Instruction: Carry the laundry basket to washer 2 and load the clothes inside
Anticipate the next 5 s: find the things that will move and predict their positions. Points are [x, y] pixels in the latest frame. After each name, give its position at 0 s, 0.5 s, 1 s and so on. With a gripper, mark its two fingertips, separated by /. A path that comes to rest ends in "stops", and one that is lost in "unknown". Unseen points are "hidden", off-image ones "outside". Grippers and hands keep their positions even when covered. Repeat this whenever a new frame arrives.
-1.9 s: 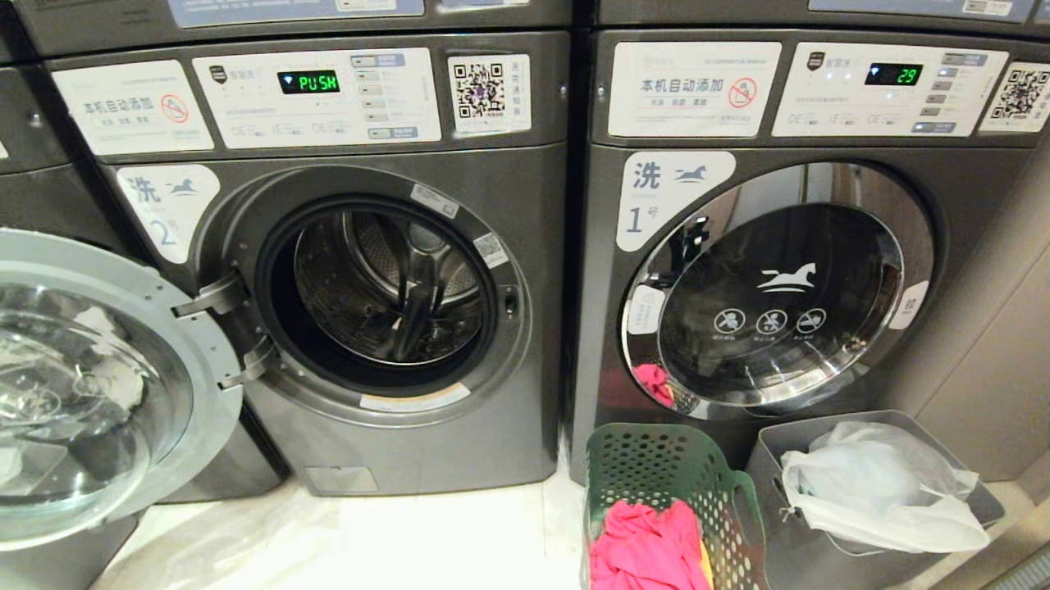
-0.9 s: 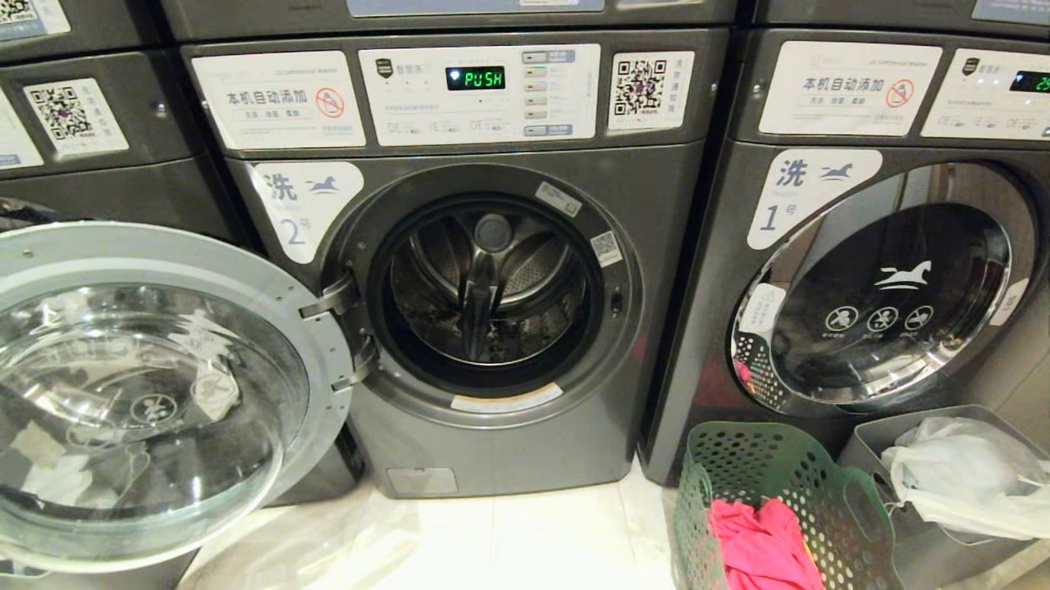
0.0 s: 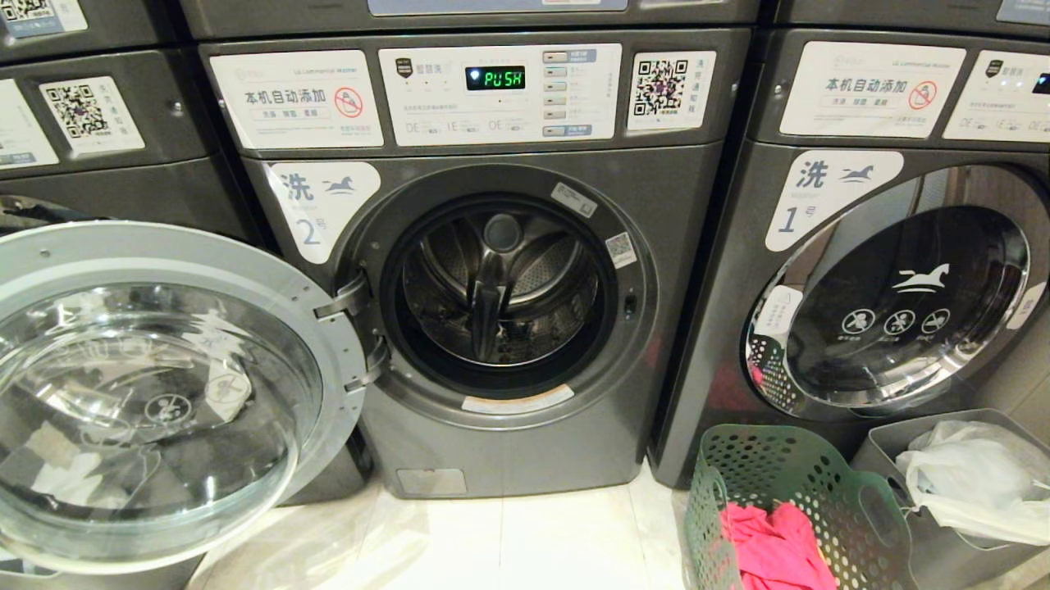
green perforated laundry basket: [797, 518] [803, 510] [813, 499] [819, 492] [823, 488] [826, 484] [829, 488] [833, 495] [850, 523] stops
pink garment: [776, 551] [782, 541] [789, 529] [794, 521] [796, 515] [798, 509] [802, 516] [806, 526] [817, 552] stops
grey denim garment: hidden hidden [791, 465] [791, 462] [793, 456] [794, 450] [797, 456] [802, 467] [819, 506] stops
yellow garment: hidden [825, 549] [829, 546] [827, 547] [823, 553] [818, 558] [827, 556] [840, 554] [858, 577] stops

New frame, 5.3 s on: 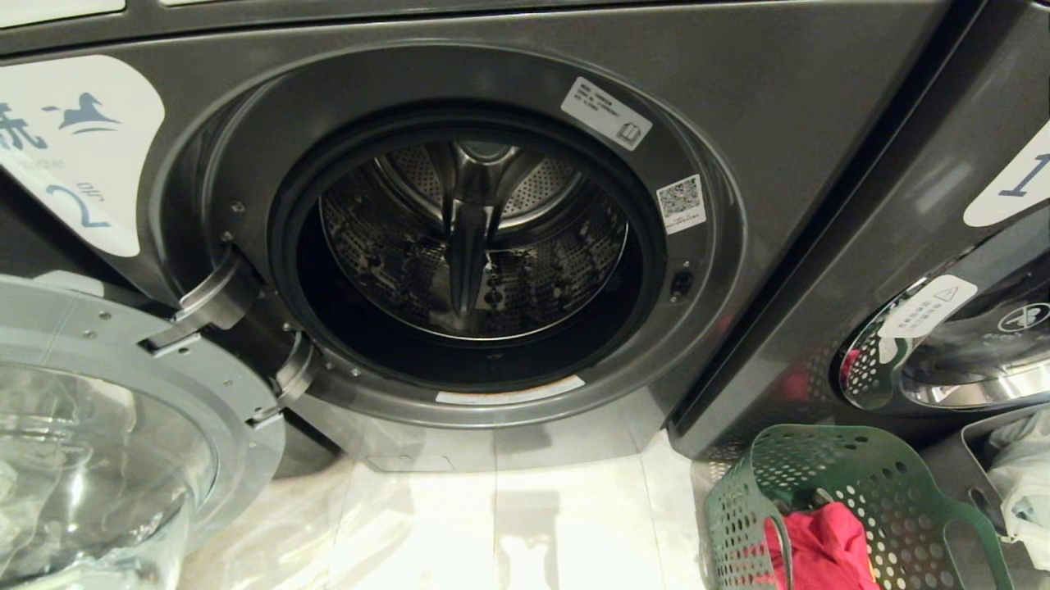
green perforated laundry basket: [850, 523] [850, 523] [850, 523] [850, 523] [850, 523] [850, 523] [850, 523] [846, 523] [825, 521] stops
pink garment: [817, 552] [817, 552] [817, 552] [817, 552] [817, 552] [817, 552] [817, 552] [813, 552] [786, 554] stops
grey denim garment: [819, 506] [819, 506] [819, 506] [819, 506] [819, 506] [819, 506] [819, 506] [817, 506] [796, 513] stops
robot's right gripper: [1048, 579]/outside outside outside [848, 587]/outside [820, 587]/outside [823, 585]/outside [808, 584]/outside [781, 582]/[836, 588] [758, 585]/outside [756, 584]/outside [762, 588]/outside

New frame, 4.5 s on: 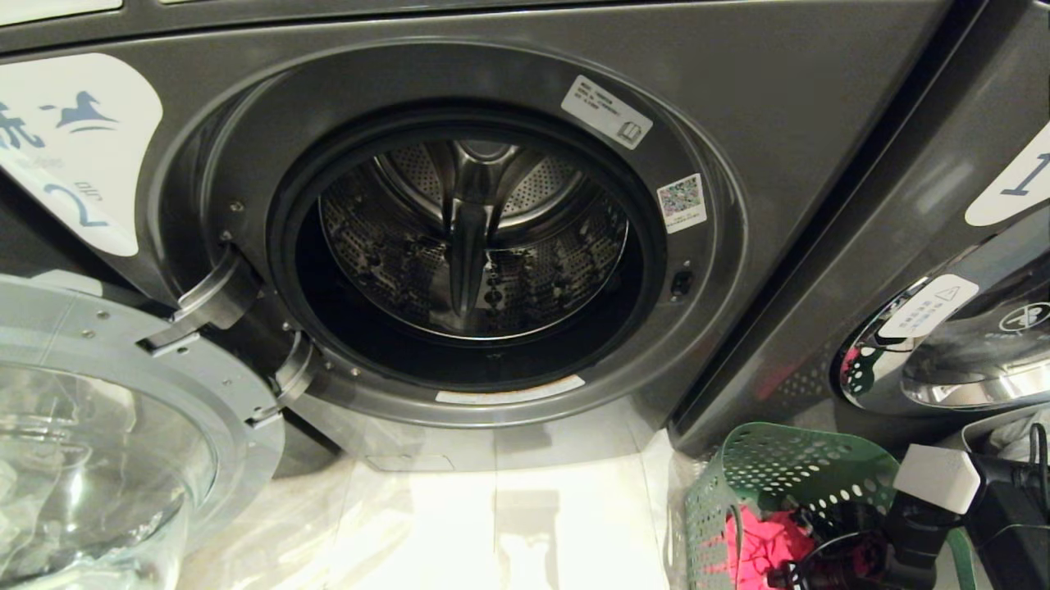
green perforated laundry basket: [825, 521] [825, 521] [830, 522] [861, 529] stops
pink garment: [786, 554] [786, 554] [791, 554] [826, 555] [843, 550] [860, 544] [906, 542] [932, 501] [927, 462] [884, 471] [786, 445]
grey denim garment: [796, 513] [796, 513] [800, 514] [829, 519] [833, 517] [836, 515] [870, 511] [885, 459] [861, 446] [807, 427] [723, 408]
robot's right gripper: [756, 584]/outside [763, 588]/outside outside outside outside outside outside [996, 521]/[1031, 517] [998, 456]/[1034, 444] [916, 481]/[944, 458] [804, 453]/[824, 425]

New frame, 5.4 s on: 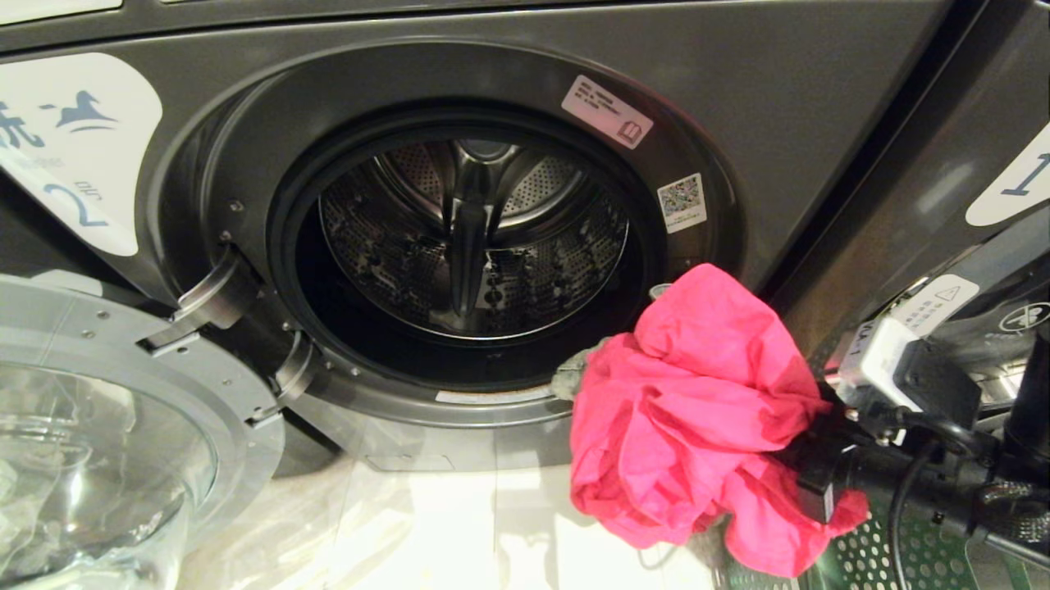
green perforated laundry basket: [861, 529] [861, 529] [861, 529] [861, 529] [862, 529] [891, 547] [939, 573] [957, 579] stops
pink garment: [704, 421] [607, 383] [596, 385] [590, 389] [586, 393] [590, 392] [606, 378] [612, 347] [599, 313] [597, 290] [601, 283]
grey denim garment: [653, 393] [599, 392] hidden hidden hidden hidden hidden [628, 435] [626, 414] [624, 398] [622, 392]
yellow garment: hidden [743, 474] [729, 475] [714, 477] [702, 479] [716, 487] [714, 480] [698, 451] [694, 423] [693, 407] [692, 402]
robot's right gripper: [718, 403]/[737, 377] [616, 363]/[638, 340] [581, 357]/[603, 336] [588, 370]/[610, 348] [589, 371]/[610, 349] [590, 370]/[611, 349] [614, 364]/[637, 345] [656, 313]/[683, 303] [645, 238]/[671, 235] [655, 219]/[678, 219] [658, 221]/[677, 223]

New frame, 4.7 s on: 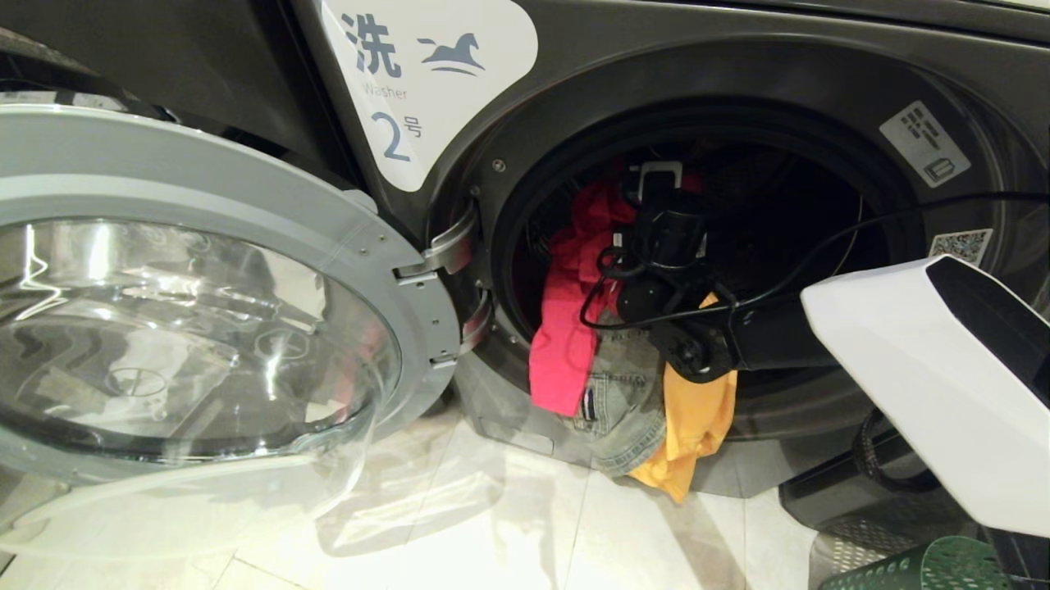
grey denim garment: [623, 393] [621, 391] [619, 389] [617, 387] [618, 383] [619, 379] [621, 376] stops
robot's right gripper: [658, 216]/[680, 217] [666, 232]/[684, 233] [672, 244]/[690, 245] [664, 243]/[696, 245] [647, 249]/[701, 251] [645, 255]/[711, 258] [651, 327]/[729, 325] [682, 350]/[766, 362] [676, 357]/[758, 378] [672, 359]/[747, 382] [651, 363]/[721, 385]

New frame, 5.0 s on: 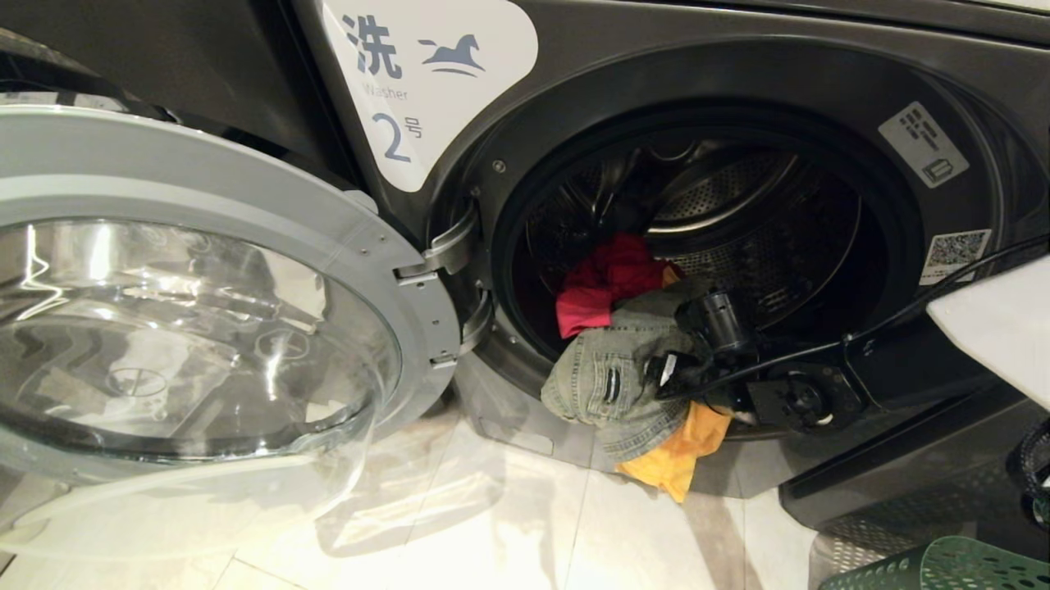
grey denim garment: [625, 369] [622, 368] [620, 367] [619, 367] [621, 366] [621, 360] [615, 354] [615, 320] [610, 298] [617, 295] [623, 292]
yellow garment: [681, 402] [681, 402] [681, 402] [681, 402] [681, 402] [681, 402] [681, 410] [679, 402] [676, 385] [675, 376] [673, 366]
robot's right gripper: [651, 363]/[721, 385] [638, 362]/[704, 383] [638, 360]/[705, 380] [660, 358]/[701, 370] [684, 353]/[688, 354] [685, 330]/[689, 331] [675, 300]/[678, 301] [651, 236]/[655, 237] [663, 202]/[667, 202] [689, 167]/[693, 168] [664, 225]/[668, 224]

